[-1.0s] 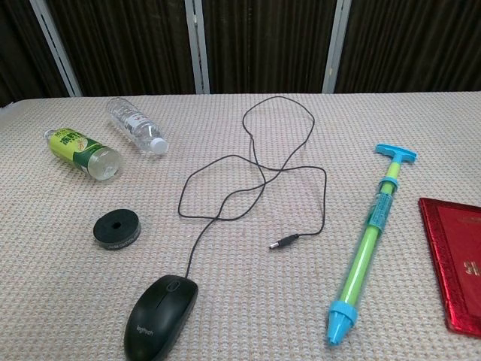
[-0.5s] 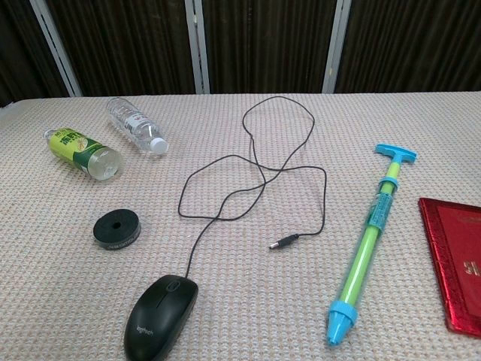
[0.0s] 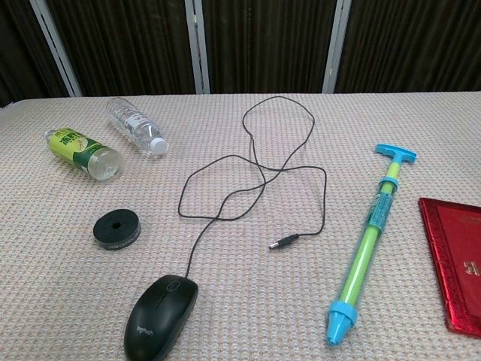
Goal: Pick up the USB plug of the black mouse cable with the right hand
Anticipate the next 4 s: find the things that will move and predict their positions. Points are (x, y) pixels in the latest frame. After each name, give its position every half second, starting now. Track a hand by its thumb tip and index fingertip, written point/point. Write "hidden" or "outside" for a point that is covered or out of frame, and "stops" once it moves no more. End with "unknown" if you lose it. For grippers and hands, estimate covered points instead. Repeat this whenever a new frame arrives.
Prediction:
black USB plug of mouse cable: (284, 241) (284, 241) (284, 241) (284, 241) (284, 241) (284, 241) (284, 233) (295, 185) (313, 131)
right robot hand: outside outside (395, 224)/(377, 180) (320, 244)/(312, 210) (297, 248)/(292, 223) (283, 259)/(280, 236) (277, 241)/(279, 230) (288, 189)/(293, 181) (307, 133)/(313, 127)

